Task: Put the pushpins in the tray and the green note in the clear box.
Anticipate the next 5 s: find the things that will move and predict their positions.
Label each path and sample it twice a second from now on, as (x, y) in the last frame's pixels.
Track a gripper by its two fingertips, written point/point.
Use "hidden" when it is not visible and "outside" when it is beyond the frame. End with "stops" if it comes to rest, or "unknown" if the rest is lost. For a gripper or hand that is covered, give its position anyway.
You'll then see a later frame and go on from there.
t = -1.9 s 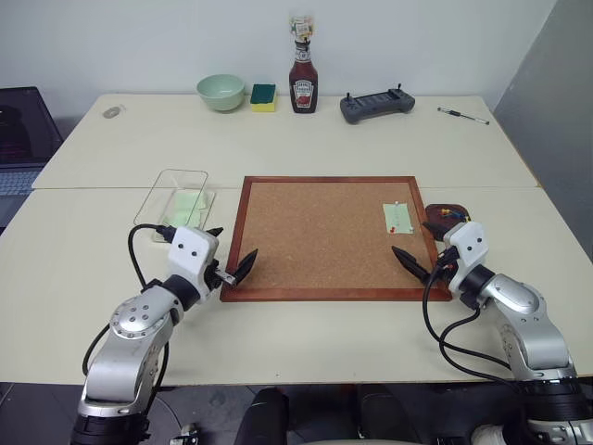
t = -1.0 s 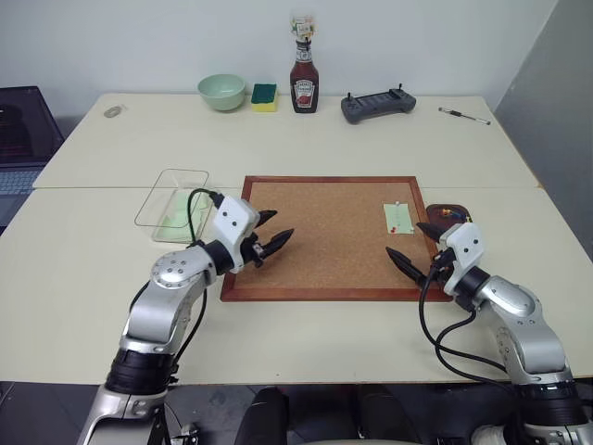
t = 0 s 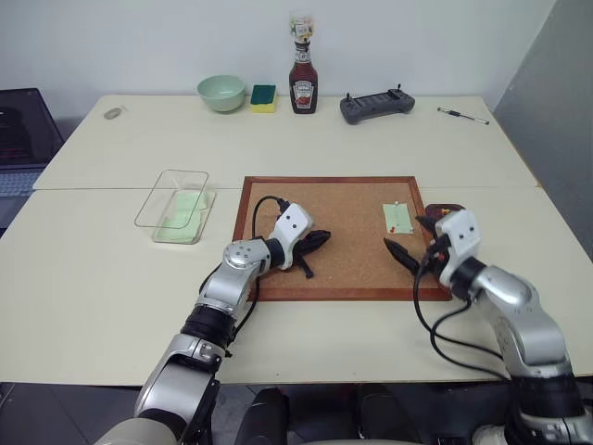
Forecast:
right gripper: (384, 238)/(414, 217) (377, 205)/(406, 190) (385, 210)/(402, 200) (394, 205)/(397, 202) (394, 199)/(397, 197) (408, 190)/(411, 187) (434, 206)/(437, 203) (444, 221)/(449, 215) (433, 226)/(450, 214) (410, 233)/(439, 215) (404, 235)/(425, 225)

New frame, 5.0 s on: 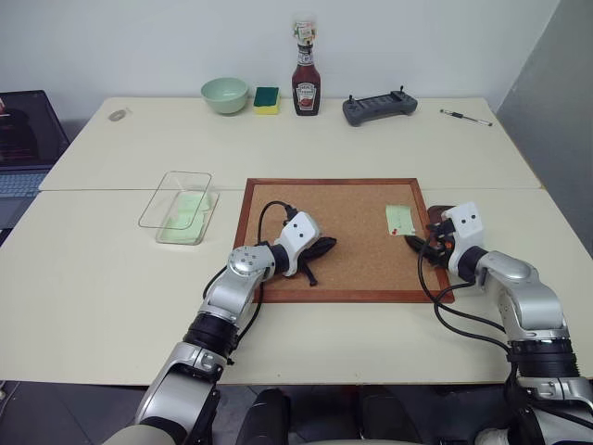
green paper note: (399, 220) (399, 220) (399, 219) (398, 220) (398, 220) (398, 220) (398, 220) (398, 220) (398, 220) (398, 220) (397, 204)
right gripper: (404, 235)/(425, 225) (409, 231)/(413, 228) (410, 225)/(413, 223) (413, 220)/(416, 217) (444, 214)/(448, 212) (447, 221)/(451, 217) (443, 220)/(459, 211) (425, 221)/(449, 205) (401, 229)/(417, 218) (388, 232)/(393, 227) (390, 212)/(393, 209)

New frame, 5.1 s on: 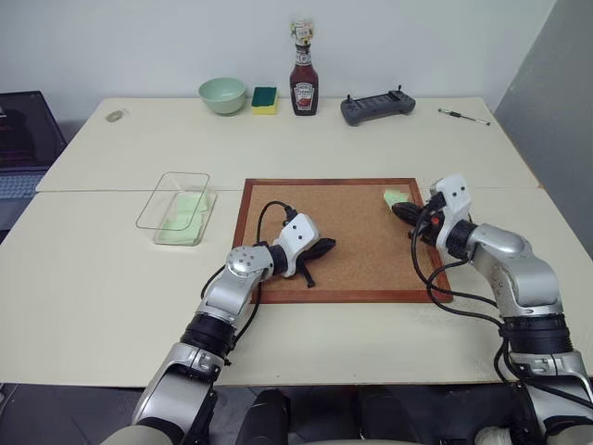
green paper note: (397, 200) (390, 197) (385, 195) (377, 195) (366, 201) (365, 197) (365, 193) (366, 189) (362, 184) (352, 190) (341, 196)
red pushpin: hidden hidden hidden (374, 208) (360, 215) (361, 211) (361, 209) (361, 207) (362, 203) hidden hidden
left gripper: (335, 239)/(336, 242) (335, 234)/(340, 242) (335, 209)/(351, 217) (336, 191)/(364, 195) (369, 192)/(383, 193) (375, 189)/(380, 190) (373, 188)/(377, 189) (370, 187)/(373, 188) (365, 186)/(368, 187) (356, 191)/(359, 192) (347, 197)/(349, 197)
right gripper: (391, 207)/(394, 204) (385, 203)/(388, 200) (378, 206)/(381, 202) (370, 209)/(372, 204) (358, 217)/(360, 211) (358, 213)/(360, 209) (357, 211)/(360, 206) (356, 209)/(360, 204) (363, 204)/(368, 198) (392, 201)/(397, 196) (421, 198)/(425, 194)

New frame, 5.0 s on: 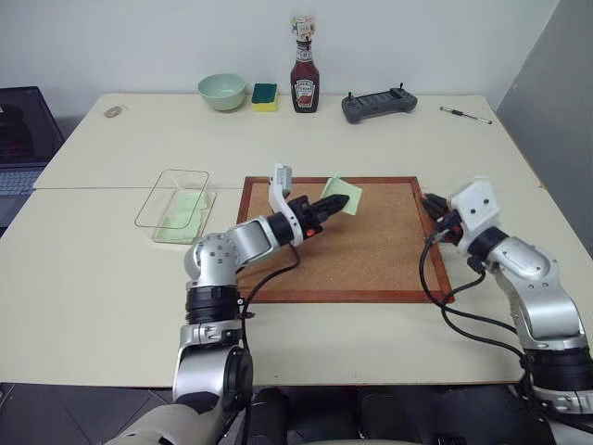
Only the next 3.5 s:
green paper note: (341, 196) (337, 197) (336, 196) (314, 191) (222, 188) (166, 189) (174, 199) (178, 206)
left gripper: (347, 197)/(349, 197) (343, 198)/(346, 199) (342, 197)/(345, 198) (319, 192)/(322, 193) (226, 189)/(230, 190) (159, 188)/(170, 190) (148, 184)/(180, 182) (144, 171)/(193, 169)
right gripper: (421, 198)/(425, 194) (437, 217)/(446, 210) (436, 221)/(451, 209) (418, 223)/(442, 203) (343, 223)/(361, 191) (290, 225)/(306, 183) (287, 228)/(302, 186) (286, 230)/(301, 188)

